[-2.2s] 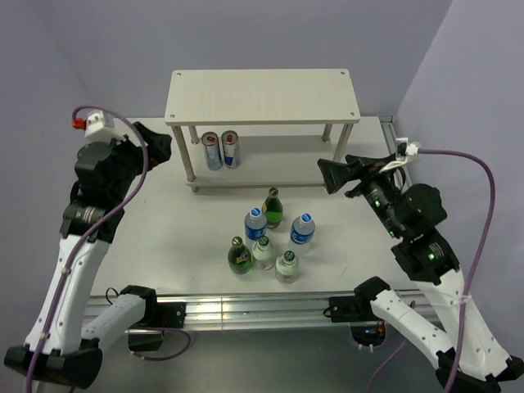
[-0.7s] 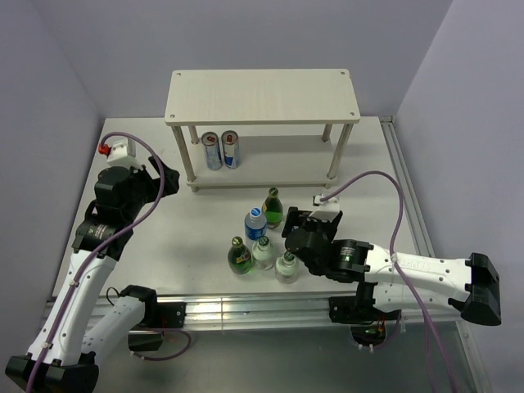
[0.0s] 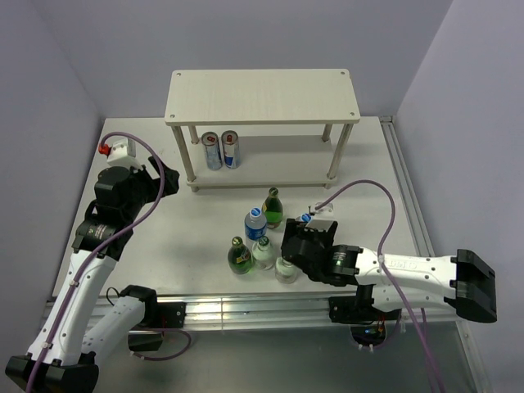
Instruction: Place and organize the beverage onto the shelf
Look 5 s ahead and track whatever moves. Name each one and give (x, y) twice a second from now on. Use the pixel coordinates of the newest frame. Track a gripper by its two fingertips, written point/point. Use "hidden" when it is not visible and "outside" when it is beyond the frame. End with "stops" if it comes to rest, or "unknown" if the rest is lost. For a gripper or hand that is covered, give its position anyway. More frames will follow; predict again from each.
blue-labeled plastic bottle: (301, 233) (303, 209) (318, 148) (336, 71) (328, 68) stops
robot's right gripper: (288, 229)/(315, 231) (293, 228)/(314, 229) (311, 140)/(338, 143) (317, 64)/(344, 67) (317, 67)/(342, 70) (311, 77)/(345, 82) (315, 99)/(349, 102) (258, 209)/(285, 198) (242, 232)/(268, 221) (244, 229)/(271, 219) (244, 226)/(265, 218)

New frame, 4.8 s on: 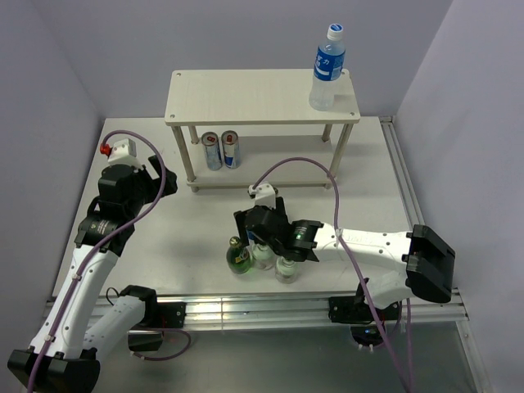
blue-labeled plastic bottle: (255, 227) (257, 226) (258, 217) (260, 155) (309, 73) (308, 73) (306, 71) (303, 69) (297, 69) stops
robot's right gripper: (242, 229)/(269, 219) (246, 225)/(265, 218) (248, 218)/(268, 210) (239, 150)/(265, 142) (301, 71)/(331, 70) (297, 71)/(323, 71) (292, 56)/(324, 58) (293, 45)/(316, 48) (285, 37)/(311, 41) (278, 49)/(309, 52) (276, 64)/(310, 66)

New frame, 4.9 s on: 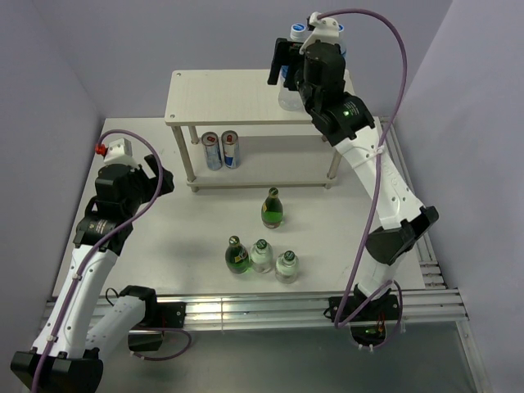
green glass bottle: (237, 256) (237, 256) (237, 256) (237, 257) (239, 258) (239, 258) (235, 251) (231, 230) (210, 165) (194, 108) (189, 81)
robot's left gripper: (144, 183)/(171, 174) (144, 183)/(171, 174) (185, 192)/(213, 194) (209, 237)/(240, 241) (211, 247)/(242, 248) (214, 234)/(242, 237) (228, 222)/(237, 223) (227, 217)/(237, 219) (206, 142)/(218, 142) (187, 72)/(200, 72) (185, 44)/(198, 44)
robot's right gripper: (275, 62)/(309, 64) (276, 80)/(311, 82) (290, 181)/(321, 178) (300, 210)/(329, 207) (302, 213)/(330, 210) stops

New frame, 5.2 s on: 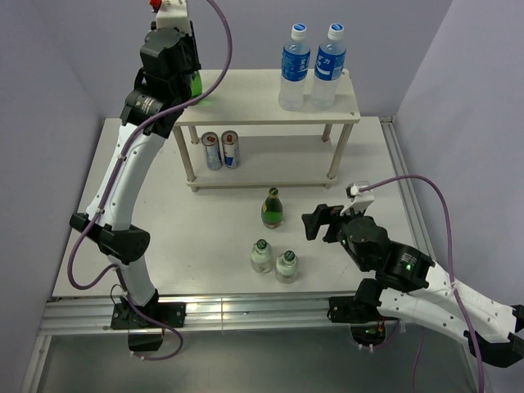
green glass bottle: (272, 210) (272, 210) (272, 210) (272, 210) (272, 210) (272, 210) (273, 210) (272, 209) (266, 200) (259, 146) (229, 110)
robot's left gripper: (177, 42)/(189, 41) (168, 38)/(199, 36) (154, 49)/(196, 46) (215, 151)/(244, 160) (247, 173)/(270, 182) (263, 190)/(284, 201) (269, 191)/(285, 197) (273, 188)/(281, 191) (267, 185)/(276, 189) (258, 118)/(269, 122) (226, 72)/(240, 75)

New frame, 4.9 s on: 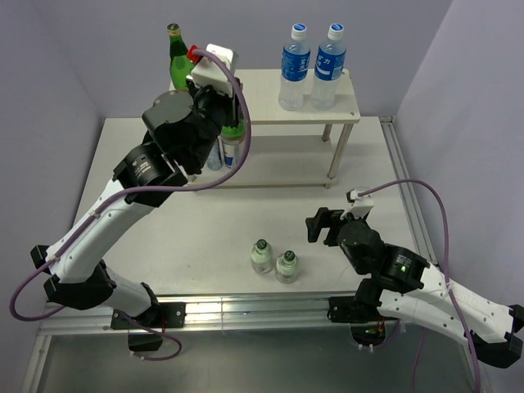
green glass bottle: (230, 114) (219, 83) (216, 75) (213, 72) stops
clear glass bottle with green cap: (261, 256) (261, 256) (261, 256) (261, 256) (261, 256) (261, 256) (261, 256) (261, 256) (261, 256) (259, 255) (259, 239)
robot's left gripper: (229, 79)/(242, 83) (214, 48)/(226, 50) (210, 43)/(222, 45) (190, 34)/(223, 36) (184, 80)/(227, 86) (223, 225)/(248, 240) (241, 241)/(264, 258) (249, 231)/(274, 247) (256, 228)/(273, 238) (260, 228)/(267, 232) (262, 213)/(270, 216)

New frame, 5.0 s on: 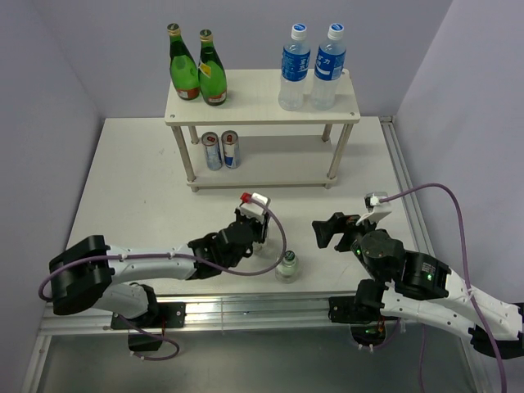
clear glass bottle with green cap: (259, 237) (264, 191) (267, 159) (273, 160) (277, 156) stops
robot's left gripper: (262, 210)/(270, 214) (270, 156)/(278, 160) (271, 138)/(279, 140) (274, 136)/(282, 137) (273, 127)/(296, 132) (271, 140)/(300, 149) (252, 190)/(278, 204) (263, 246)/(280, 267) (282, 246)/(300, 267) (294, 247)/(302, 255) (298, 232)/(305, 237)

